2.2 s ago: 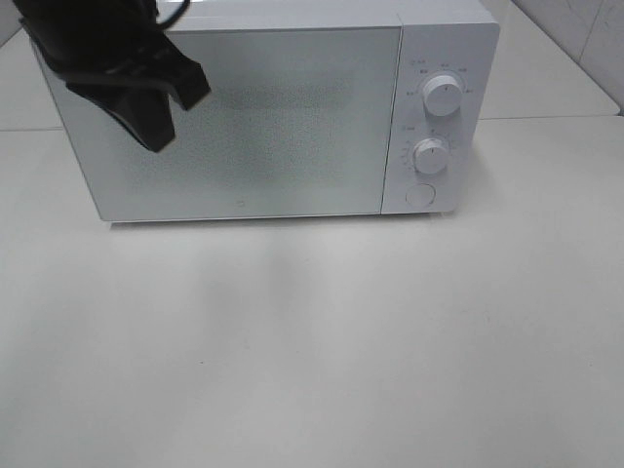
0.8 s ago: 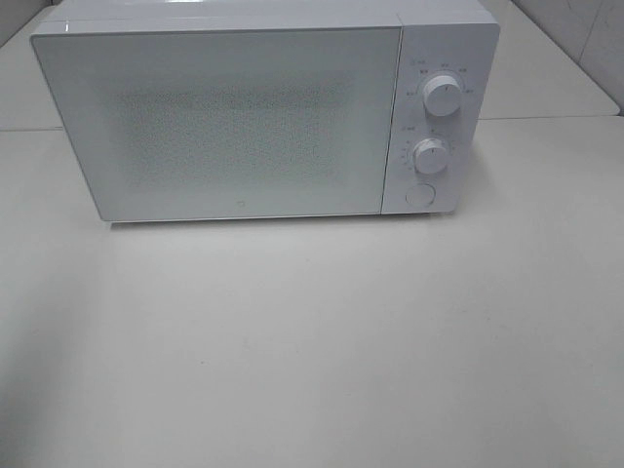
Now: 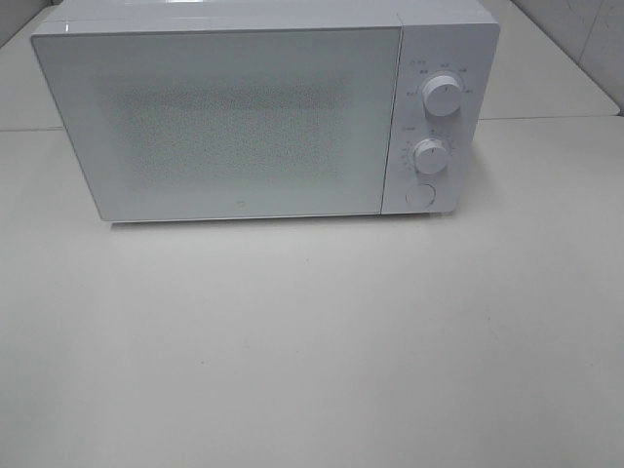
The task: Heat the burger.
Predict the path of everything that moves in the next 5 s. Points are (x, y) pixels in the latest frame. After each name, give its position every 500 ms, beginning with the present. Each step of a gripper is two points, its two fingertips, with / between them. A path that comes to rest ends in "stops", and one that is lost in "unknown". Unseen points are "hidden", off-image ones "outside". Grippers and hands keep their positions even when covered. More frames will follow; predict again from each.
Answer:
right gripper: outside outside outside outside outside (514, 110)/(557, 101) (471, 134)/(512, 129) (425, 164)/(473, 159) (412, 176)/(458, 173) (408, 153)/(454, 150) (407, 152)/(449, 150)

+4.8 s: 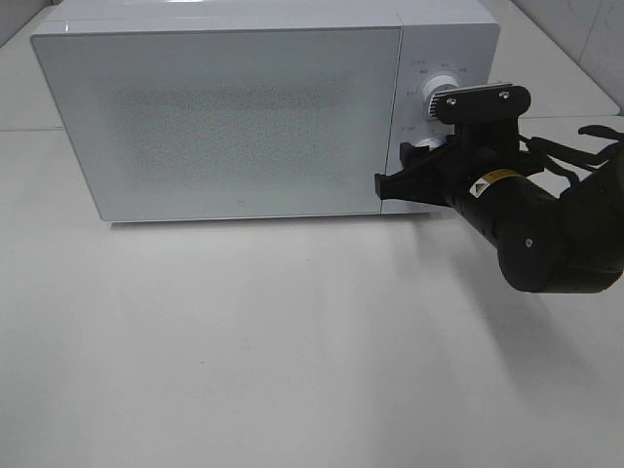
right gripper: (403, 150)/(451, 148) (412, 154)/(447, 153) (412, 153)/(447, 155) (419, 148)/(439, 163) (425, 143)/(432, 172) (423, 136)/(423, 176) (396, 114)/(400, 172) (387, 126)/(410, 166) (356, 163)/(389, 168) (417, 181)/(440, 224) (493, 208)/(538, 227)

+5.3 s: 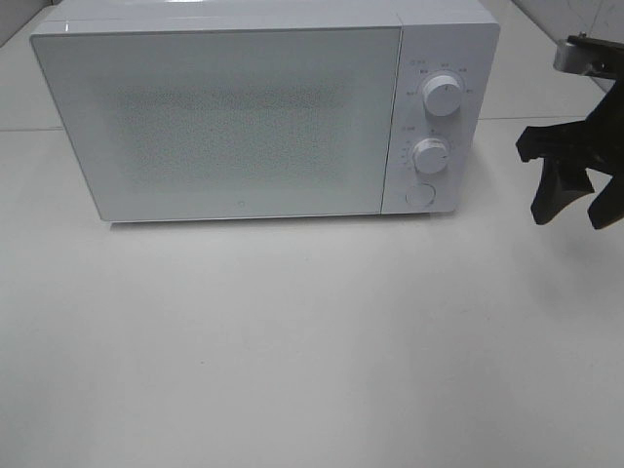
right gripper: (539, 223)/(597, 228) (586, 247)/(622, 250) outside outside outside outside outside outside outside outside outside

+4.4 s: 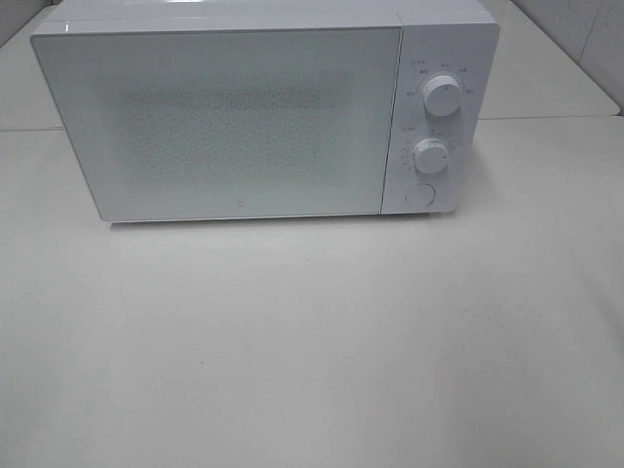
white microwave door: (226, 125) (226, 125) (226, 125) (226, 125) (226, 125) (226, 125) (226, 125) (225, 128) (218, 143) (212, 158) (197, 176)
right gripper: outside outside (547, 156)/(573, 148) (503, 168)/(529, 164) (443, 185)/(454, 185) (414, 191)/(421, 193) (412, 204)/(416, 209) (412, 201)/(415, 207) (411, 199)/(414, 205) (410, 196)/(412, 202) (409, 194)/(412, 200)

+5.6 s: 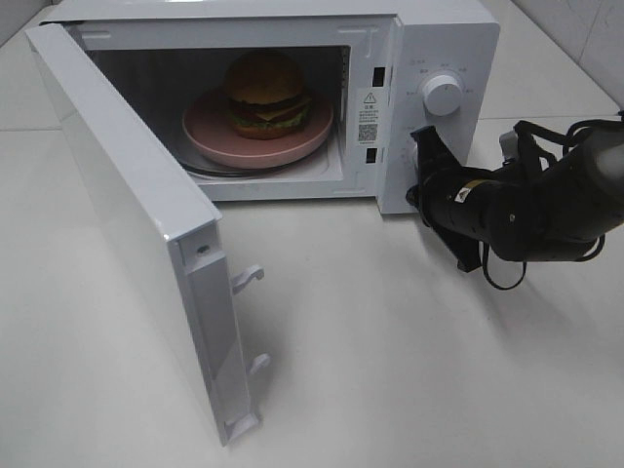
white microwave door: (139, 210) (131, 214) stops
right gripper: (409, 193)/(412, 199) (424, 174)/(429, 176) (418, 176)/(426, 173) (399, 214)/(410, 208) (423, 233)/(438, 218) (432, 239)/(446, 223) (456, 238)/(468, 228) (445, 207)/(454, 201) (406, 158)/(415, 151) (367, 109)/(375, 101) (253, 178)/(260, 182)

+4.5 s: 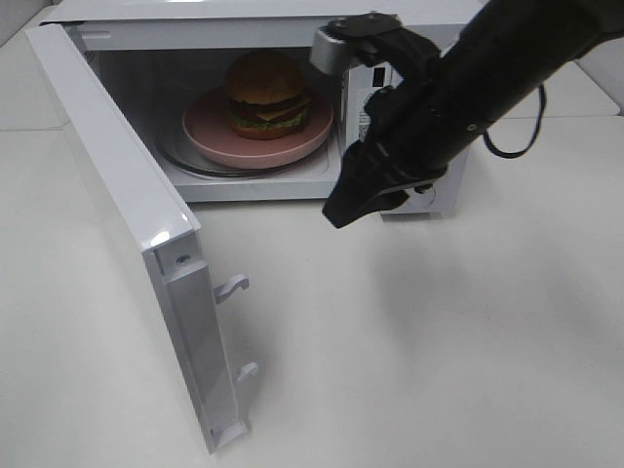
white microwave door: (131, 214) (126, 217) (96, 232) (76, 242) stops
right gripper: (367, 109)/(375, 101) (253, 178)/(260, 182) (201, 199)/(206, 209) (193, 191)/(198, 202) (198, 188)/(203, 199) (212, 187)/(217, 198) (236, 175)/(236, 201) (256, 162)/(251, 203) (259, 164)/(258, 176) (262, 166)/(261, 178) (267, 167)/(267, 181)

